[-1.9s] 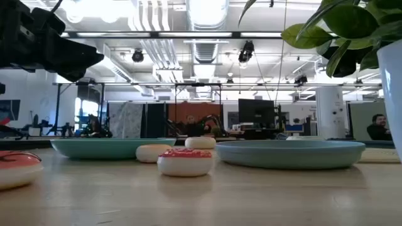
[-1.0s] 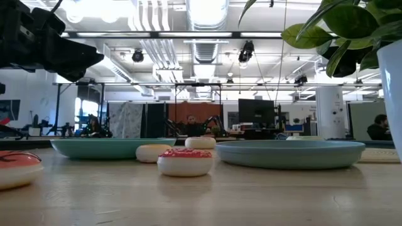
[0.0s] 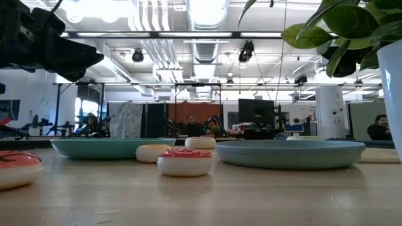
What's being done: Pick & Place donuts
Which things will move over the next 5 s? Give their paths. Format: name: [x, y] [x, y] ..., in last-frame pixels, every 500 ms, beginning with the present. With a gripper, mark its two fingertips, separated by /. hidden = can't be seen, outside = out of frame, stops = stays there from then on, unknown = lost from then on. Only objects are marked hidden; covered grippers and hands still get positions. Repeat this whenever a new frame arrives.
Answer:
white frosted donut: [305, 142] [305, 142] [305, 142] [305, 142] [305, 142] [305, 142] [293, 124] [277, 102] [272, 121] [269, 138] [272, 144]
robot's right gripper: [335, 42]/[320, 52] [330, 36]/[324, 58] [322, 43]/[319, 65] [313, 102]/[326, 112] [306, 118]/[322, 122] [304, 138]/[321, 142] [302, 144]/[307, 145] [276, 108]/[276, 108] [275, 134]/[275, 135] [270, 138]/[269, 140] [296, 105]/[288, 110]

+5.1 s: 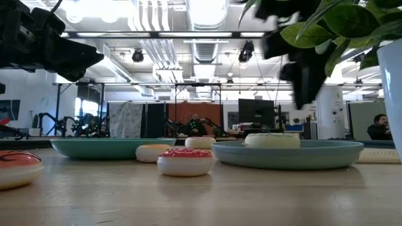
lilac donut with chocolate drizzle: hidden hidden hidden hidden [354, 108] [341, 117] [327, 127] [313, 136] stops
blue-grey plate: [288, 154] [288, 154] [288, 154] [288, 154] [288, 154] [290, 155] [293, 155] stops
robot's left gripper: [100, 59]/[95, 55] [100, 60]/[95, 56] [100, 60]/[95, 56] [100, 60]/[95, 56] [100, 60]/[95, 56] [100, 61]/[95, 57] [100, 61]/[95, 57] [100, 61]/[95, 57] [101, 53]/[97, 47] [106, 44]/[105, 35] [124, 62]/[125, 53]
robot's right gripper: [312, 103]/[302, 108] outside outside outside [362, 117]/[362, 117] [314, 124]/[314, 125] [312, 125]/[306, 132] [335, 112]/[319, 123] [277, 82]/[282, 90] [261, 86]/[270, 94] [266, 95]/[275, 102]

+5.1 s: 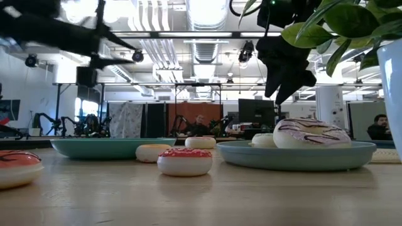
lilac donut with chocolate drizzle: [312, 137] [312, 137] [312, 137] [312, 137] [312, 137] [312, 137] [312, 137] [315, 136] [324, 137] [329, 138] [330, 138]
pink frosted donut: [200, 143] [200, 143] [200, 143] [200, 143] [202, 139] [215, 114] [246, 88] [269, 110] [274, 119] [269, 123] [265, 128]
blue-grey plate: [296, 155] [296, 155] [296, 155] [296, 155] [296, 155] [296, 155] [296, 155] [300, 155] [307, 156] stops
robot's left gripper: [139, 68]/[142, 59] [175, 96]/[180, 90] [181, 128]/[191, 121] [185, 138]/[194, 133] [188, 143]/[194, 141] [207, 98]/[207, 98] [241, 86]/[241, 86] [265, 106]/[265, 106] [260, 115]/[263, 111] [242, 130]/[249, 124] [235, 117]/[247, 104]
robot's right gripper: [267, 98]/[276, 104] [270, 95]/[279, 101] [271, 96]/[280, 101] [272, 98]/[281, 102] [271, 98]/[280, 103] [272, 98]/[280, 102] [281, 73]/[292, 79] [291, 72]/[299, 78] [294, 79]/[301, 84] [296, 86]/[303, 89] [292, 84]/[299, 88]

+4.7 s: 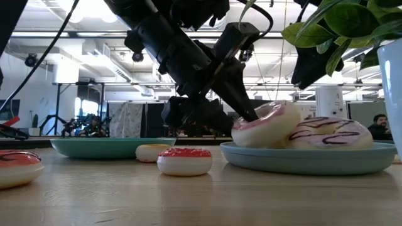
small blue donut: hidden hidden hidden hidden hidden hidden hidden [145, 98] [174, 57] [187, 50] [197, 45]
robot's left gripper: [240, 132]/[252, 121] [216, 116]/[227, 108] [159, 83]/[169, 80] [117, 99]/[126, 99] [105, 128]/[113, 129] [111, 139]/[116, 139] [118, 139]/[118, 139] [143, 97]/[143, 97] [172, 51]/[172, 51] [183, 52]/[183, 52] [191, 50]/[191, 50]
robot's right gripper: [293, 84]/[300, 88] [292, 84]/[299, 88] [291, 82]/[297, 86] [283, 76]/[290, 82] [279, 75]/[289, 82] [277, 74]/[288, 81] [277, 74]/[288, 81] [276, 72]/[286, 80] [243, 31]/[241, 44] [218, 36]/[209, 35] [206, 42]/[196, 37]

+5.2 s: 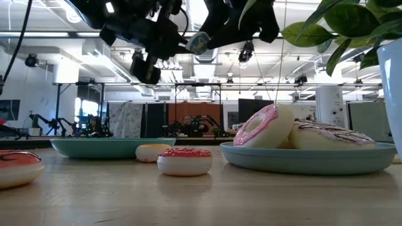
small blue donut: [199, 44] [201, 46] [206, 53] [182, 70] [134, 122] [148, 136] hidden hidden hidden hidden hidden
robot's left gripper: [193, 47]/[193, 47] [194, 51]/[194, 51] [191, 63]/[197, 50] outside outside outside outside [104, 35]/[109, 27] [126, 91]/[133, 87] [120, 132]/[128, 129] [123, 137]/[130, 133]
robot's right gripper: [207, 47]/[197, 42] [202, 50]/[198, 48] [212, 52]/[212, 52] [181, 69]/[182, 70] [133, 118]/[134, 120] [145, 127]/[153, 133] [160, 110]/[171, 115] [187, 90]/[195, 93] [219, 83]/[225, 85] [231, 79]/[237, 82] [240, 85]/[246, 88]

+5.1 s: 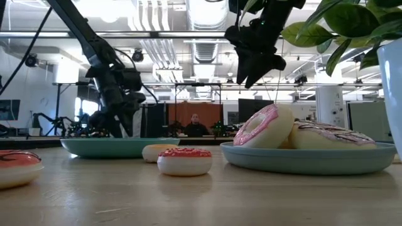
small yellow donut: hidden hidden hidden [138, 118] [141, 141] hidden hidden hidden hidden hidden hidden
robot's left gripper: [122, 138]/[130, 134] [122, 144]/[125, 141] [138, 119]/[139, 119] [134, 123]/[134, 123] [139, 137]/[140, 136] [137, 101]/[139, 95] [88, 99]/[80, 91] [59, 116]/[43, 104] [31, 160]/[12, 153] [32, 146]/[17, 139] [23, 174]/[6, 171]
robot's right gripper: [239, 84]/[246, 87] [237, 83]/[243, 86] [237, 83]/[243, 86] [232, 81]/[238, 84] [232, 79]/[238, 83] [232, 79]/[238, 82] [231, 77]/[238, 81] [234, 71]/[239, 77] [234, 68]/[238, 73] stops

